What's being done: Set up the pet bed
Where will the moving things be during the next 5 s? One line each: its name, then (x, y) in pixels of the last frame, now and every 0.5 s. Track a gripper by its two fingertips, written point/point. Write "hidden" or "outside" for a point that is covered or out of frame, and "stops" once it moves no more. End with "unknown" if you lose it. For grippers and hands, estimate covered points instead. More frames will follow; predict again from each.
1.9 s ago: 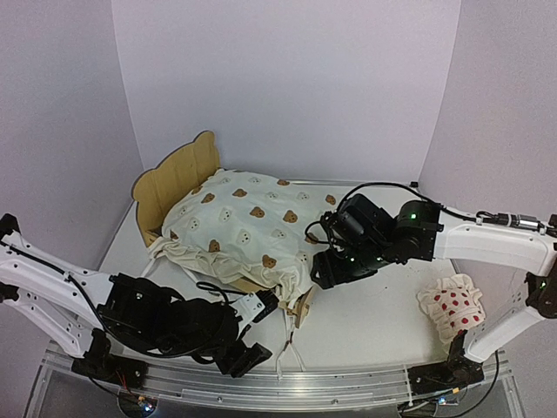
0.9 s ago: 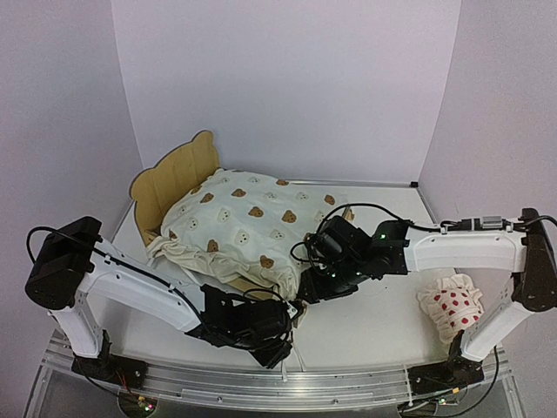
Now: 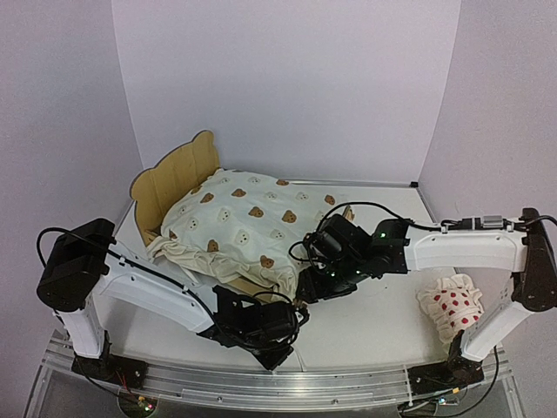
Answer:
wooden pet bed frame: (235, 229) (235, 229) (238, 226) (242, 218) stops
bear-print cushion with ties: (245, 228) (245, 227) (249, 224) (257, 218) stops
robot's left gripper: (281, 355)/(282, 355) (272, 356)/(272, 356) (279, 353)/(279, 353) (302, 343)/(302, 343) (303, 338)/(303, 338) (321, 341)/(321, 341) (319, 354)/(331, 363) (298, 348)/(311, 359) (293, 355)/(304, 364) (295, 355)/(295, 355) (280, 336)/(280, 336)
robot's right gripper: (298, 295)/(318, 291) (295, 297)/(310, 295) (309, 283)/(320, 282) (324, 263)/(336, 262) (330, 259)/(353, 258) (335, 278)/(357, 277) (335, 277)/(356, 276) (332, 274)/(353, 273) (331, 273)/(352, 272) (331, 273)/(351, 272) (320, 290)/(337, 287)

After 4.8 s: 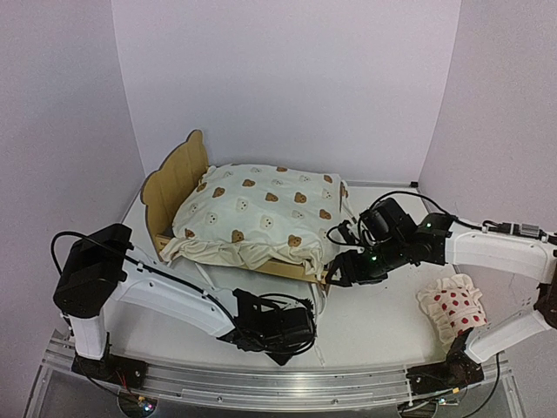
robot's left gripper: (284, 343)/(284, 343) (289, 327)/(289, 327) (278, 324)/(289, 334) (280, 336)/(280, 336) (280, 336)/(280, 336) (279, 336)/(279, 336) (279, 333)/(279, 333) (288, 318)/(288, 318) (302, 300)/(302, 300) (311, 290)/(311, 290) (318, 289)/(318, 289)
robot's right gripper: (327, 280)/(346, 279) (316, 292)/(331, 287) (317, 291)/(333, 285) (317, 291)/(333, 285) (315, 296)/(329, 291) (319, 297)/(327, 294) (324, 295)/(324, 295) (325, 289)/(325, 289) (324, 289)/(324, 289) (324, 291)/(324, 291) (323, 297)/(324, 297)

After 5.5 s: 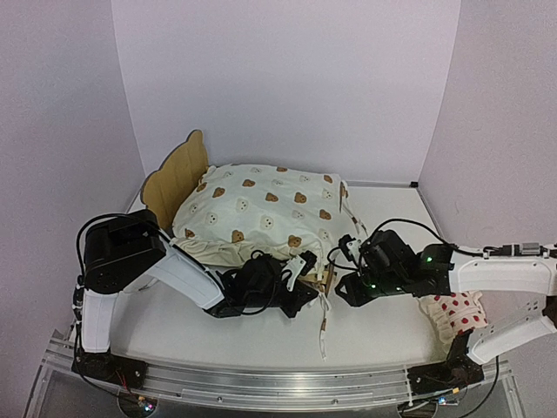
robot's left gripper: (316, 294)/(316, 294) (317, 294)/(317, 294) (309, 293)/(309, 293) (305, 291)/(305, 291) (303, 296)/(303, 296) (306, 302)/(306, 302) stops
robot's right gripper: (337, 290)/(348, 286) (334, 297)/(340, 294) (320, 295)/(326, 293) (309, 298)/(315, 296) (304, 302)/(312, 300) (307, 293)/(318, 290) (313, 295)/(324, 291) (307, 295)/(318, 293) (302, 290)/(314, 291) (303, 293)/(311, 294) (308, 297)/(308, 297)

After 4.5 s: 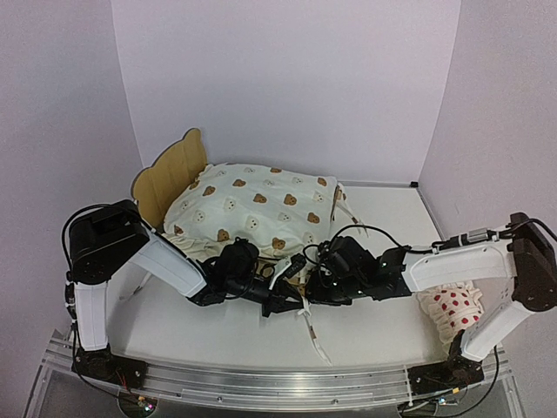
robot's left gripper: (308, 304)/(308, 304) (308, 305)/(308, 305) (306, 303)/(308, 309) (289, 295)/(297, 308) (289, 304)/(298, 317) (306, 313)/(317, 328) (315, 314)/(323, 321) (317, 316)/(317, 316) (293, 307)/(293, 307) (275, 299)/(275, 299) (277, 305)/(277, 305)
robot's right gripper: (303, 293)/(311, 294) (308, 297)/(308, 297) (311, 299)/(311, 299) (314, 297)/(314, 297) (308, 282)/(308, 282) (305, 277)/(305, 277) (312, 277)/(312, 277) (311, 277)/(311, 277) (317, 273)/(317, 273) (329, 261)/(329, 261) (356, 225)/(356, 225)

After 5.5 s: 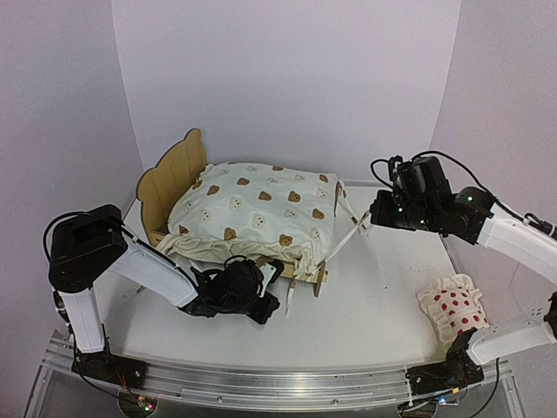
wooden pet bed frame: (238, 215) (238, 215) (238, 214) (238, 214) (237, 215) (237, 215) (237, 215) (237, 215) (237, 215) (231, 219) (226, 222)
bear-print cushion with ties: (252, 215) (253, 215) (253, 214) (253, 214) (252, 215) (252, 215) (252, 215) (252, 215) (251, 216) (243, 219) (238, 222)
robot's left gripper: (276, 305)/(276, 305) (263, 303)/(272, 309) (287, 289)/(300, 300) (293, 292)/(293, 292) (263, 299)/(263, 299) (256, 300)/(263, 304) (231, 279)/(251, 289) (214, 271)/(232, 275) (207, 268)/(223, 269) (192, 263)/(208, 262) (170, 260)/(186, 258)
robot's right gripper: (373, 208)/(373, 208) (368, 210)/(368, 210) (365, 215)/(365, 215) (364, 218)/(364, 218) (364, 220)/(364, 220) (360, 210)/(365, 211) (341, 171)/(355, 178) (354, 170)/(355, 172) (334, 184)/(334, 184) (334, 198)/(334, 198) (307, 211)/(307, 212)

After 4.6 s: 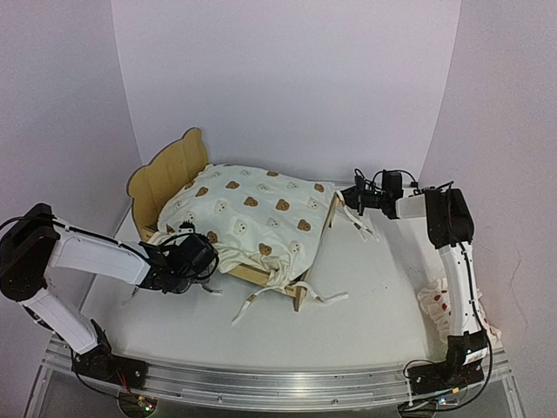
wooden pet bed frame: (229, 220) (225, 223) (225, 223) (225, 222) (233, 225) (242, 229) (253, 227) (282, 243) (289, 246) stops
bear-print cushion with ties: (240, 220) (238, 222) (238, 222) (238, 221) (240, 226) (240, 232) (249, 233) (274, 248) (285, 253) stops
robot's left gripper: (185, 263)/(202, 262) (164, 262)/(181, 259) (160, 261)/(180, 256) (161, 259)/(186, 252) (167, 262)/(186, 255) (160, 260)/(178, 256) (182, 241)/(197, 242) (206, 227)/(222, 232) (194, 221)/(217, 227) (171, 226)/(193, 226) (196, 290)/(201, 291)
robot's right gripper: (334, 196)/(334, 196) (302, 231)/(302, 232) (331, 168)/(340, 180) (329, 190)/(336, 202) (330, 208)/(336, 219) (312, 262)/(325, 267) (308, 292)/(326, 293) (304, 338)/(324, 333) (359, 268)/(391, 244) (362, 174)/(392, 159) (364, 169)/(388, 160)

